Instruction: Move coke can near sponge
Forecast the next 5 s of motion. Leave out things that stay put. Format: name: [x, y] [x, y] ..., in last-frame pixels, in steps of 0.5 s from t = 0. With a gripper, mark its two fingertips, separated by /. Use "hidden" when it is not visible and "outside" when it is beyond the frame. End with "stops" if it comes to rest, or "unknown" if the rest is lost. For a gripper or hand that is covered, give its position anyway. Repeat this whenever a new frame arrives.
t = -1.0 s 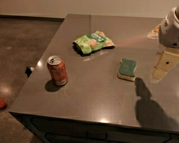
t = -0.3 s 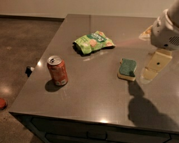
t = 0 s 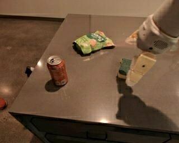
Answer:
red coke can: [57, 70] [57, 70] [57, 70] [57, 70] [57, 70] [57, 71] [56, 71] [63, 64] [69, 57] [85, 50] [97, 47]
robot gripper with beige fingers: [129, 84]/[126, 41] [109, 86]/[109, 46] [84, 84]/[90, 47] [68, 87]/[76, 50] [58, 90]/[67, 54] [51, 89]/[60, 55] [44, 82]/[53, 57] [51, 71]/[59, 50] [58, 59]/[65, 43] [75, 52]/[83, 36] [88, 48]/[96, 33]

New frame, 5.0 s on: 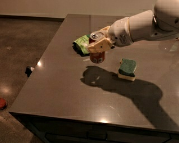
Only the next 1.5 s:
red coke can: [97, 47] [104, 50] [108, 53] [112, 55]
robot gripper with beige fingers: [88, 48]/[96, 33] [94, 51]/[103, 36] [99, 53]/[107, 39] [103, 55]/[112, 42]

